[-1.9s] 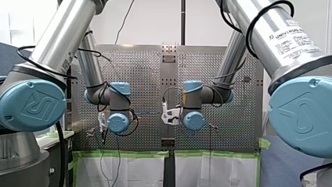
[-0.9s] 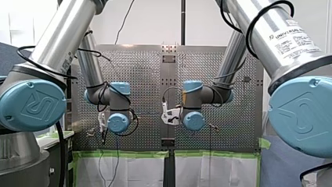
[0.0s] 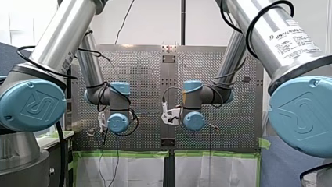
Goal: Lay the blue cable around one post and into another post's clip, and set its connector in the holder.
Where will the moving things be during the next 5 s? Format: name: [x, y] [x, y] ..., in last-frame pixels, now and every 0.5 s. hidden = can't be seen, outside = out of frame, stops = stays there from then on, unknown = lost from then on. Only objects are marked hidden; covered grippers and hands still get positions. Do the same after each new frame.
blue cable: [118, 150] [118, 151] [118, 152] [117, 152] [118, 152] [120, 146] [117, 137] [110, 127] [100, 118] [95, 111] [90, 105]
robot's left gripper: [130, 114] [131, 116] [131, 119] [131, 119] [131, 119] [134, 109] [126, 100] [119, 88] [106, 74] [99, 56] [93, 38]
robot's right gripper: [180, 111] [180, 111] [181, 118] [181, 118] [181, 119] [171, 104] [174, 85] [169, 64] [162, 55] [156, 58] [153, 54]

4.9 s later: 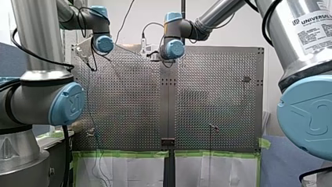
blue cable: [91, 105] [89, 104] [88, 104] [87, 106] [88, 108] [89, 111] [91, 113] [94, 115] [102, 112] [108, 105] [115, 99]
robot's left gripper: [93, 40] [90, 38] [86, 42] [91, 51] [89, 54] [94, 63] [94, 65] [94, 68] [97, 68] [101, 72] [102, 72]
robot's right gripper: [153, 56] [152, 46] [151, 43] [151, 36] [153, 35] [155, 46] [158, 61] [162, 72] [170, 78] [185, 86] [194, 93]

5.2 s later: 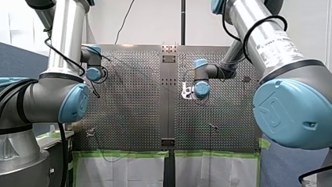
blue cable: [117, 97] [125, 93] [131, 92] [137, 93] [141, 98] [142, 101] [142, 103] [144, 104] [146, 104] [146, 104] [144, 106]
robot's right gripper: [200, 95] [219, 102] [237, 108] [252, 116] [258, 136] [252, 130] [247, 129] [243, 136] [239, 150] [238, 149] [234, 146]

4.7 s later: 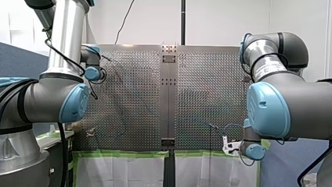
robot's left gripper: [101, 75] [100, 75] [99, 75] [97, 78] [98, 80] [102, 77] [104, 77] [104, 81] [106, 82] [99, 78] [91, 60]
robot's right gripper: [236, 145] [233, 143] [234, 137] stops

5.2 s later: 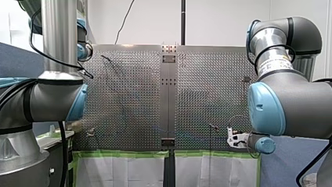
robot's left gripper: [87, 52] [84, 30] [88, 16] [96, 31] [99, 39] [97, 45] [97, 49] [96, 52] stops

